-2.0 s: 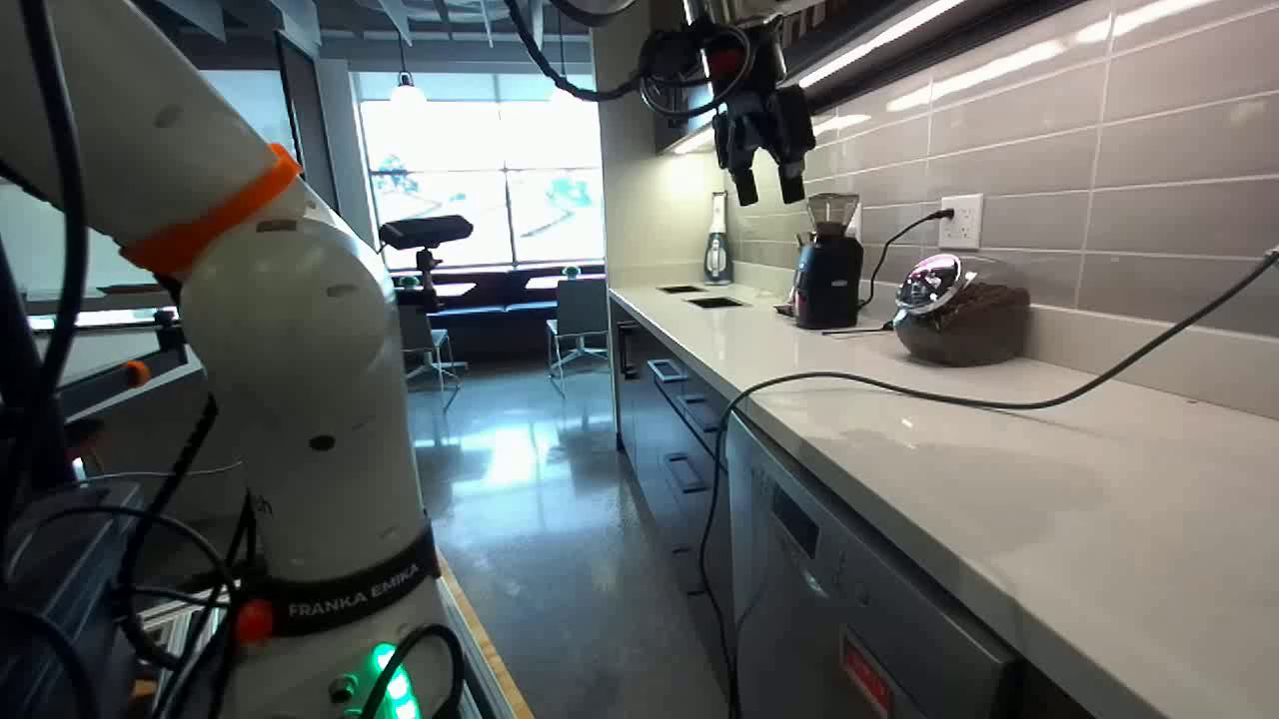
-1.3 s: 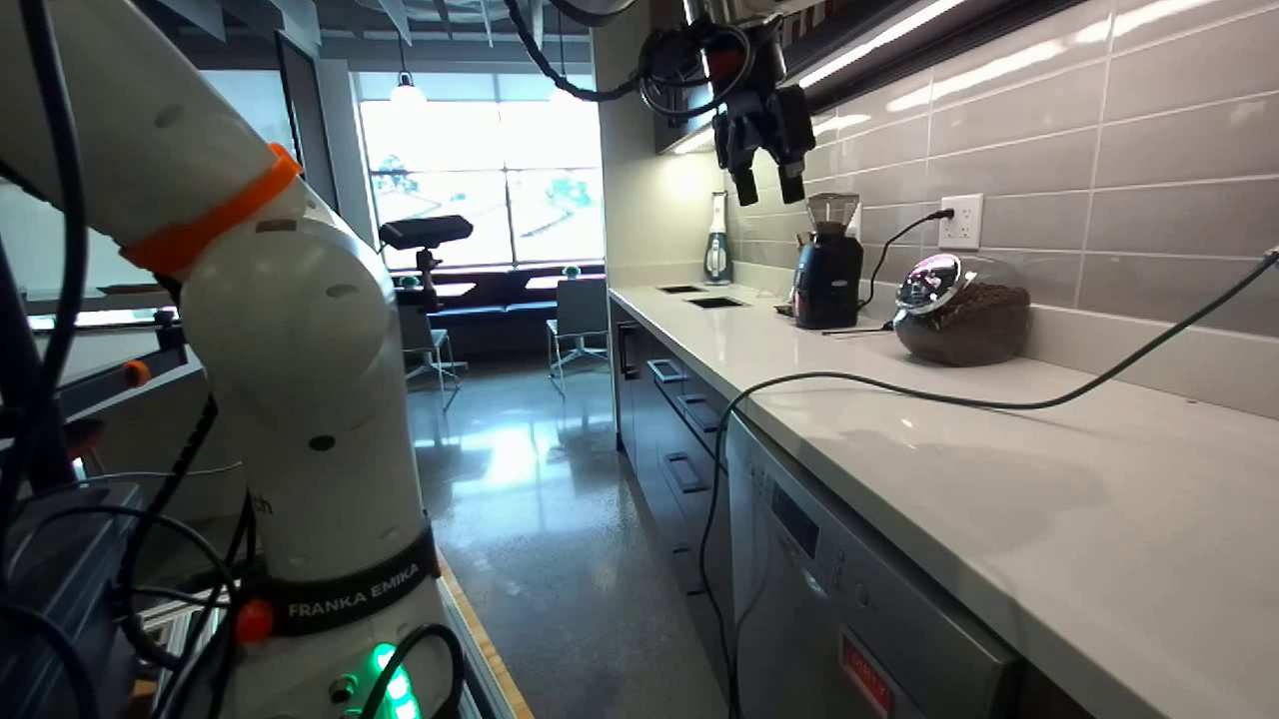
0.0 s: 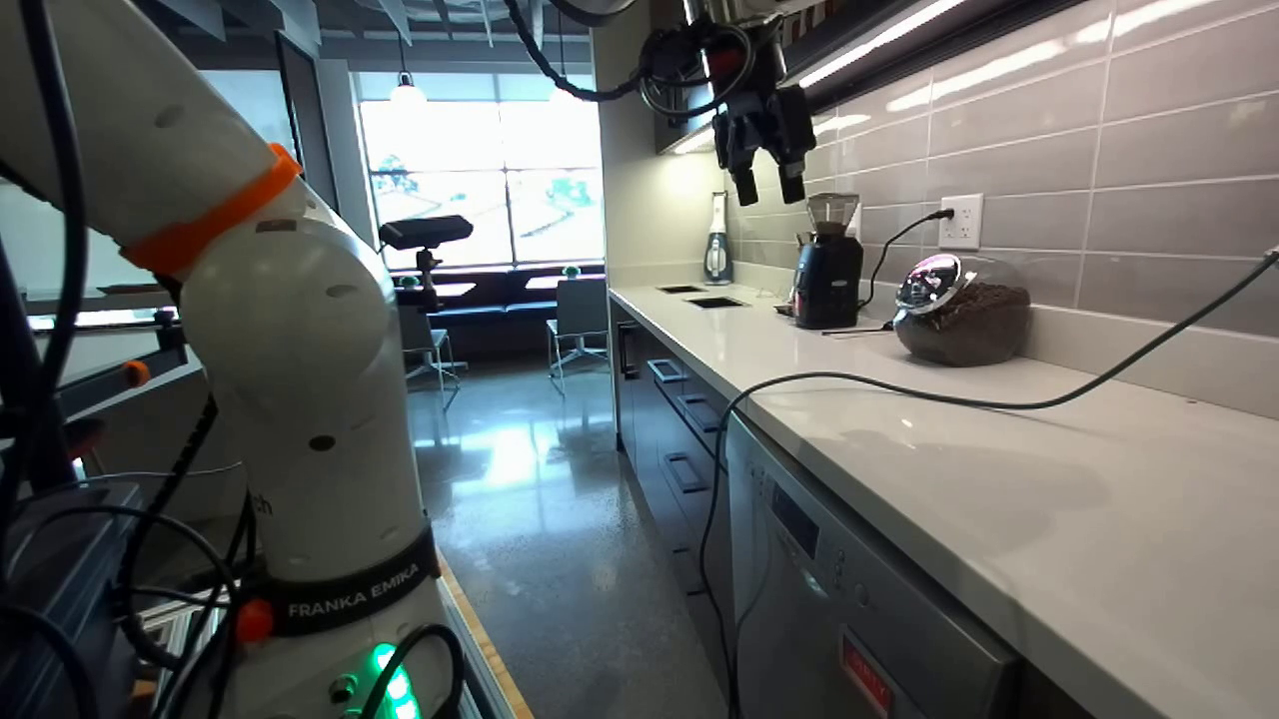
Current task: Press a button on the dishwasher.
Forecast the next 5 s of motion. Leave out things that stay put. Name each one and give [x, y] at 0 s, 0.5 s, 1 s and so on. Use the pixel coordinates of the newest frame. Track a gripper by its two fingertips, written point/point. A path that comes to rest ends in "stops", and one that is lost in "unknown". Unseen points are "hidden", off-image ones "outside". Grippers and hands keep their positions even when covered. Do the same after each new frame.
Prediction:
gripper: [799, 201]/[754, 205] [844, 198]/[788, 204] [857, 200]/[797, 207] [836, 222]/[779, 227] [780, 268]/[727, 266] [726, 311]/[679, 300] [708, 339]/[663, 327] stops

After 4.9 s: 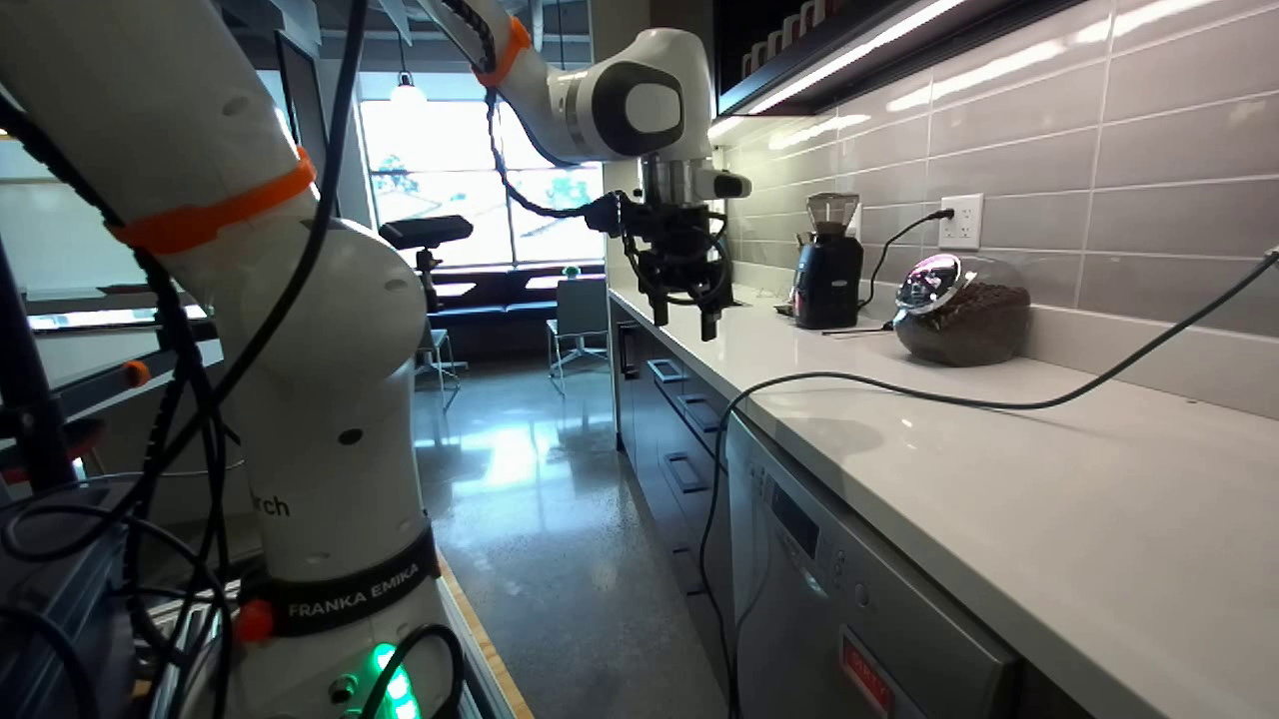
gripper: [710, 339]/[664, 327] [710, 339]/[664, 327] [710, 339]/[664, 327] [710, 339]/[664, 327] [711, 343]/[666, 331] [714, 371]/[670, 356] [726, 403]/[685, 383] [739, 436]/[700, 412] [744, 445]/[706, 420] [744, 444]/[706, 419] [743, 455]/[706, 428]

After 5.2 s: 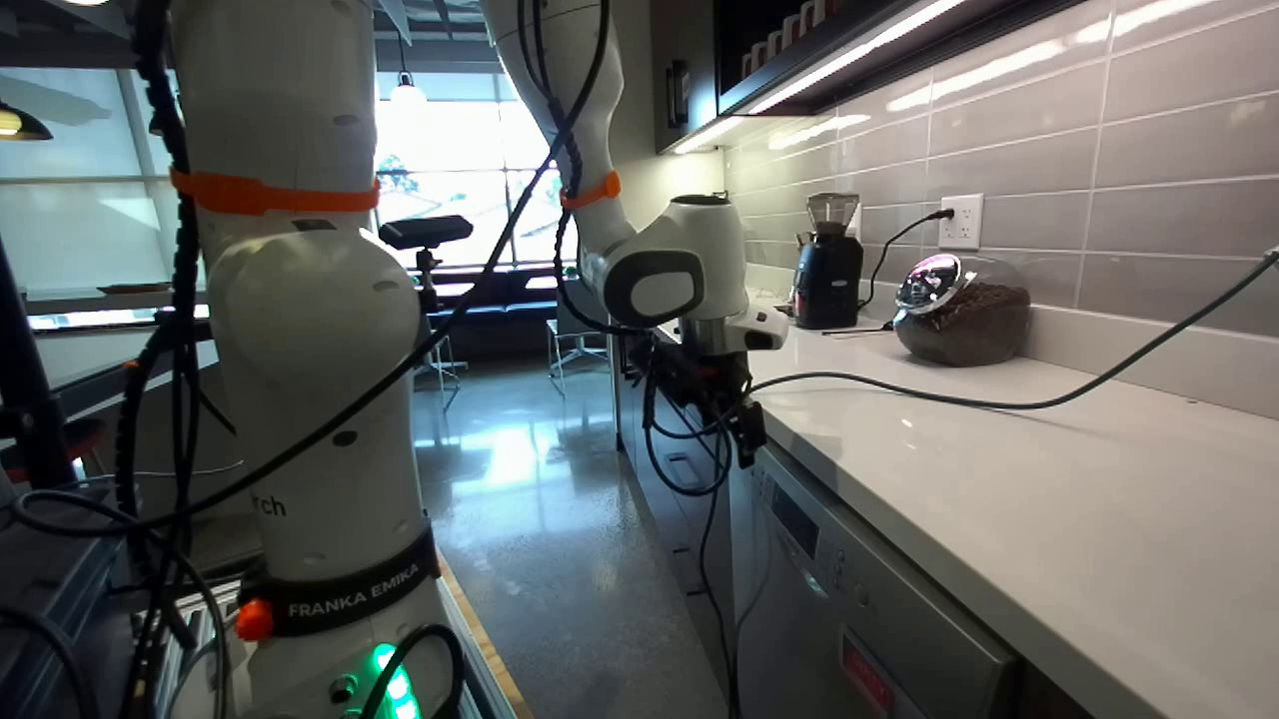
gripper: [746, 464]/[711, 434] [735, 477]/[702, 446] [737, 480]/[705, 447] [739, 481]/[717, 458] [743, 478]/[740, 475] [753, 481]/[753, 480] [757, 488]/[757, 488] [759, 501]/[758, 501] [759, 503]/[759, 503] [755, 500]/[755, 499] [753, 493]/[753, 493]

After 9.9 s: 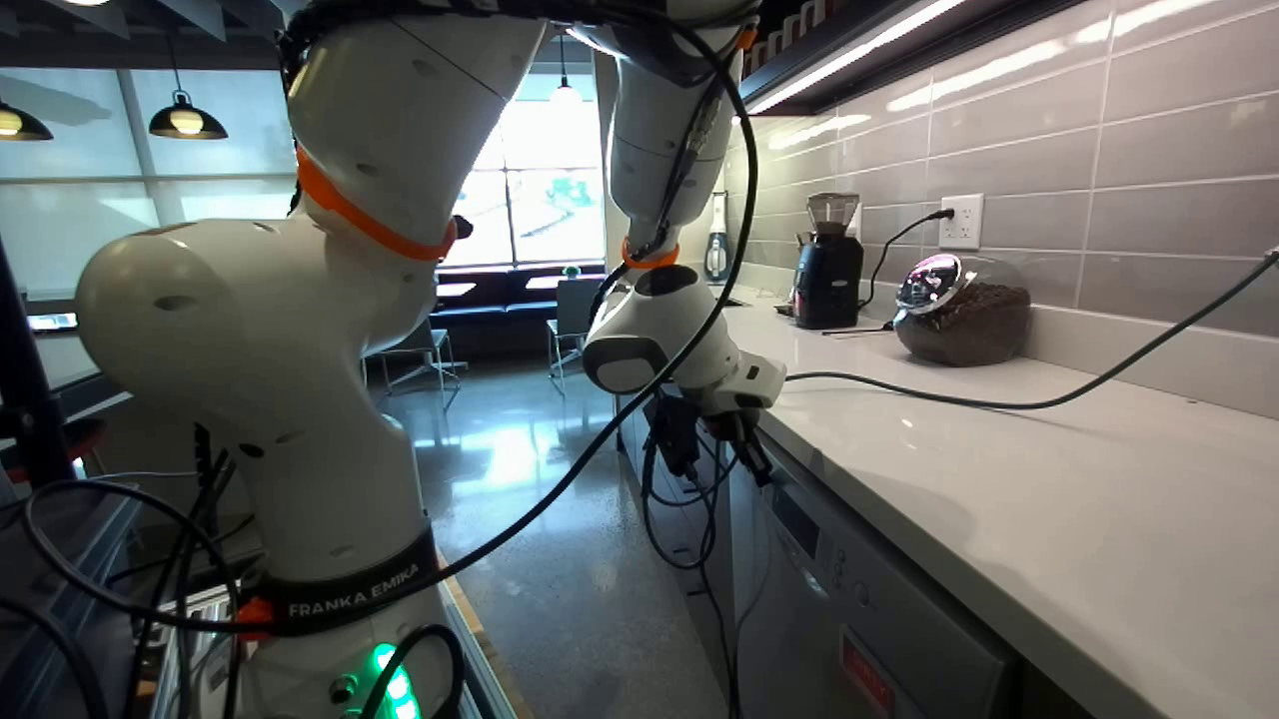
gripper: [764, 482]/[764, 481] [765, 482]/[764, 481] [768, 482]/[767, 482] [769, 485]/[769, 484] [783, 501]/[783, 501] [790, 510]/[782, 505] [790, 517]/[755, 497] [772, 508]/[723, 483] [757, 474]/[709, 453] [731, 422]/[686, 406] [711, 392]/[669, 379]

